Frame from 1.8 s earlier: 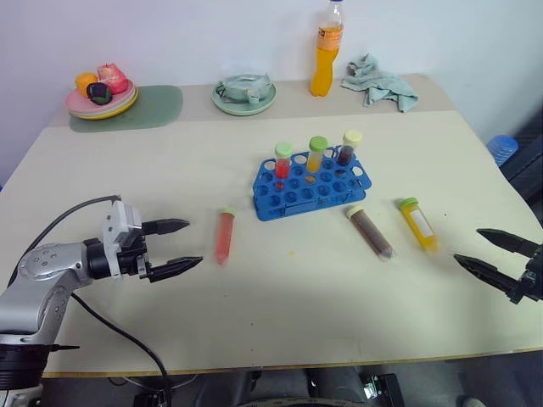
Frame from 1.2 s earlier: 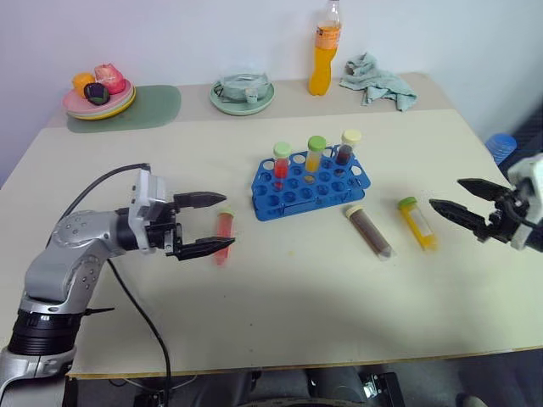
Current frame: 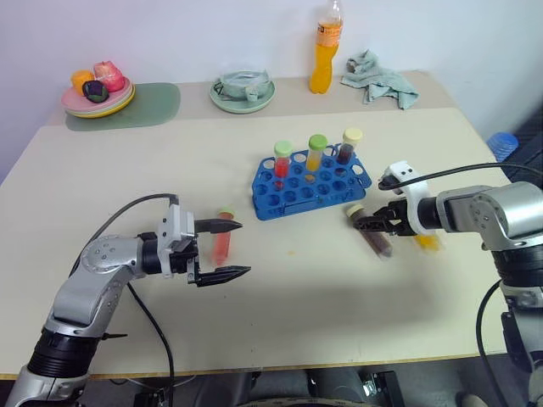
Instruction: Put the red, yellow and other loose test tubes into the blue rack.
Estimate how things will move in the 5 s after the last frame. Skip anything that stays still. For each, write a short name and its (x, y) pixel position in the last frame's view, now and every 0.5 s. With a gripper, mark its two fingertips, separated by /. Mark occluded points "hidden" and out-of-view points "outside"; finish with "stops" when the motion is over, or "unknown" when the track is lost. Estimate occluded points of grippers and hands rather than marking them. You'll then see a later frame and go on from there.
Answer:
brown test tube with cream cap: (370, 232) (368, 230) (369, 226) (353, 211) (336, 152) (346, 150) (355, 154) (356, 156) (357, 158) (355, 166) (353, 170)
left gripper: (243, 226)/(251, 268) (244, 223)/(255, 265) (248, 222)/(258, 263) (247, 222)/(258, 264) (246, 212)/(260, 251) (246, 184)/(268, 219) (245, 178)/(270, 211) (246, 178)/(270, 211) (244, 179)/(268, 212) (246, 181)/(269, 214) (250, 183)/(274, 215)
right gripper: (353, 225)/(373, 215) (350, 227)/(369, 217) (353, 224)/(367, 213) (337, 207)/(353, 196) (322, 144)/(344, 133) (336, 138)/(357, 134) (347, 140)/(367, 139) (349, 143)/(369, 143) (343, 146)/(375, 141) (352, 149)/(391, 136) (377, 177)/(412, 164)

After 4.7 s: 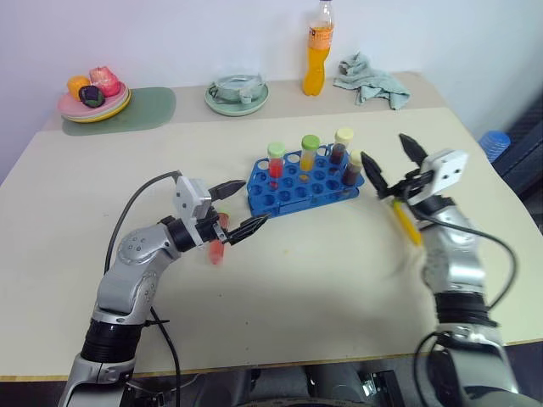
yellow test tube with green cap: (410, 221) (411, 220) (418, 223) (417, 223) (387, 205) (350, 182) (329, 162) (319, 162) (312, 170) (317, 179) (319, 179)
left gripper: (247, 181)/(271, 215) (253, 184)/(276, 215) (253, 184)/(275, 217) (249, 192)/(272, 223) (249, 191)/(272, 222) (248, 190)/(270, 222) (245, 189)/(268, 219) (238, 187)/(261, 219) (233, 185)/(258, 216) (211, 182)/(240, 205) (192, 194)/(223, 202)
right gripper: (361, 151)/(399, 133) (389, 195)/(421, 184) (387, 219)/(420, 210) (403, 220)/(424, 214) (374, 202)/(395, 195) (337, 179)/(358, 172) (317, 156)/(341, 149) (308, 156)/(332, 148) (300, 167)/(324, 160) (308, 189)/(336, 169) (353, 219)/(370, 185)

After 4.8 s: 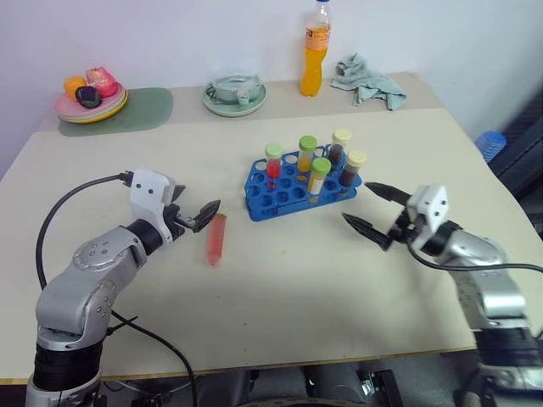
brown test tube with cream cap: (350, 172) (353, 172) (356, 172) (356, 172) (356, 172) (356, 172) (355, 172) (359, 173) stops
yellow test tube with green cap: (318, 179) (320, 179) (322, 179) (322, 179) (322, 179) (322, 179) (322, 179) (326, 180) stops
red test tube with light green cap: (216, 237) (219, 237) (221, 236) (221, 236) (221, 236) (221, 235) (238, 189) (267, 170) (287, 173) (298, 172) (300, 173)
left gripper: (186, 187)/(221, 200) (200, 206)/(227, 206) (206, 213)/(238, 211) (208, 215)/(239, 213) (210, 222)/(244, 220) (215, 228)/(230, 226) (240, 176)/(248, 180) (269, 159)/(277, 166) (288, 163)/(297, 173) (297, 163)/(306, 174) (299, 163)/(308, 174)
right gripper: (342, 213)/(364, 183) (369, 227)/(380, 187) (365, 225)/(373, 182) (363, 227)/(373, 186) (362, 230)/(373, 189) (363, 232)/(374, 191) (356, 226)/(369, 184) (358, 232)/(378, 195) (358, 234)/(383, 201) stops

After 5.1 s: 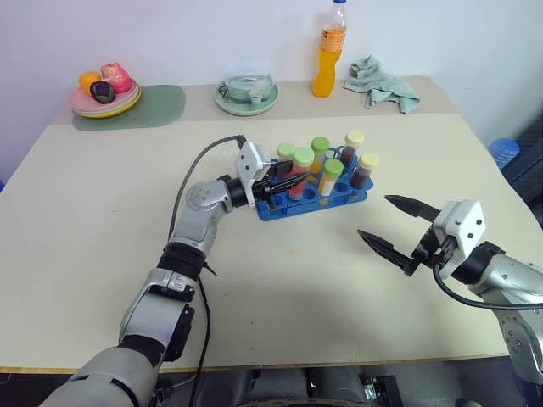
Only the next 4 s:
red test tube with light green cap: (300, 174) (299, 174) (298, 176) (295, 176) (296, 176) (297, 180) (298, 182) (295, 187) (295, 187)
left gripper: (299, 164)/(309, 175) (298, 165)/(309, 175) (297, 166)/(308, 176) (294, 166)/(305, 176) (295, 167)/(305, 177) (295, 174)/(305, 184) (295, 176)/(305, 187) (290, 170)/(309, 199) (256, 176)/(281, 204)
right gripper: (356, 230)/(384, 197) (356, 230)/(383, 197) (356, 231)/(382, 198) (355, 231)/(381, 198) (356, 232)/(381, 198) (356, 232)/(382, 198) (353, 232)/(378, 199) (350, 231)/(374, 197) (364, 240)/(389, 211)

